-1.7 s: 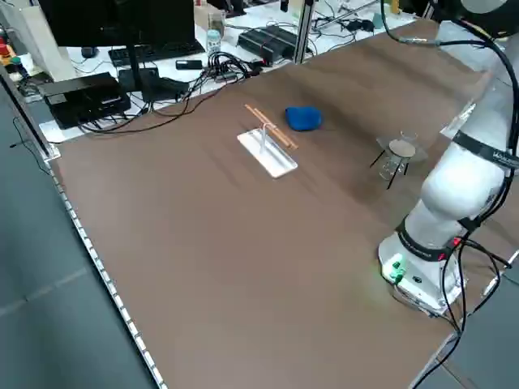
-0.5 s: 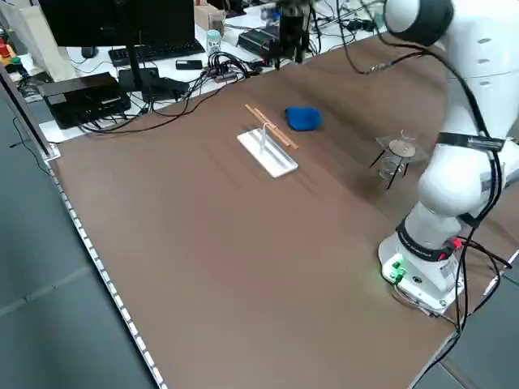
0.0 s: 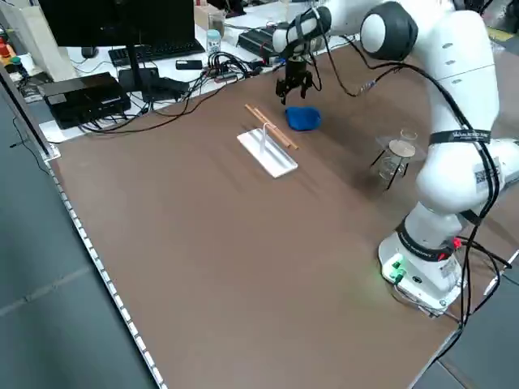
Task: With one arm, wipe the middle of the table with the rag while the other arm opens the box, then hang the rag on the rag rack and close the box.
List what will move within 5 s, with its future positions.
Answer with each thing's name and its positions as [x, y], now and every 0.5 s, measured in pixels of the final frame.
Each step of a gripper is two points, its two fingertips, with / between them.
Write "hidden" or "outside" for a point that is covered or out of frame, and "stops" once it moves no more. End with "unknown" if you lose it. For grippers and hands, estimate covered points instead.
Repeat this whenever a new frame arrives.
blue rag: [303, 118] [310, 116] [316, 113] [330, 96] [346, 80] [361, 71] [374, 72] [372, 78] [371, 83] [367, 84] [367, 84]
black robot gripper: [284, 104]/[303, 98] [297, 106]/[310, 102] [310, 109]/[316, 107] [325, 94]/[330, 92] [341, 78]/[346, 76] [357, 69]/[361, 68] [369, 71]/[374, 69] [367, 76]/[372, 75] [366, 82]/[371, 80] [362, 82]/[367, 80] [362, 82]/[367, 80]

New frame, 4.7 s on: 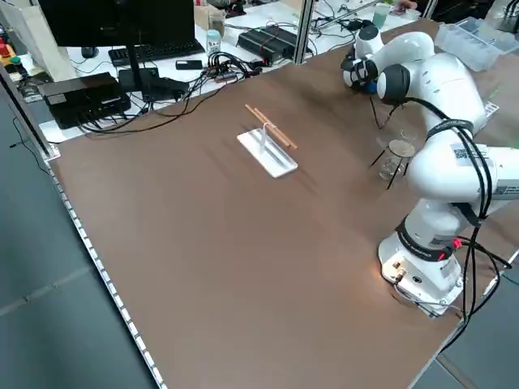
blue rag: [366, 83] [367, 84] [368, 84] [367, 82] [360, 80] [338, 88] [315, 96] [302, 97] [289, 98] [276, 101] [265, 109]
black robot gripper: [361, 82]/[366, 80] [362, 82]/[367, 81] [364, 83]/[368, 81] [362, 81]/[367, 79] [355, 79]/[360, 78] [333, 88]/[337, 86] [310, 96]/[315, 94] [296, 96]/[301, 95] [283, 97]/[287, 95] [269, 99]/[274, 97] [257, 107]/[262, 105]

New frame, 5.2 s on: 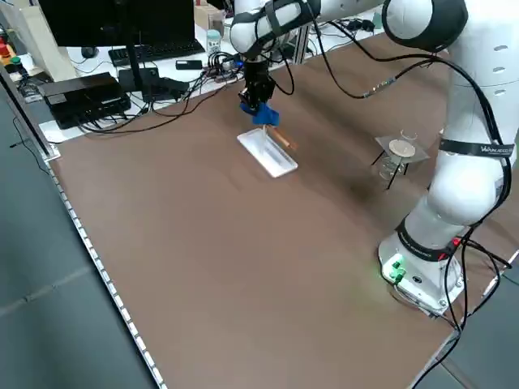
black robot gripper: [252, 110]/[257, 109] [250, 92]/[262, 88] [248, 73]/[267, 68] [245, 55]/[272, 48] [240, 38]/[274, 33] [234, 21]/[275, 19] [230, 11]/[276, 10] stops

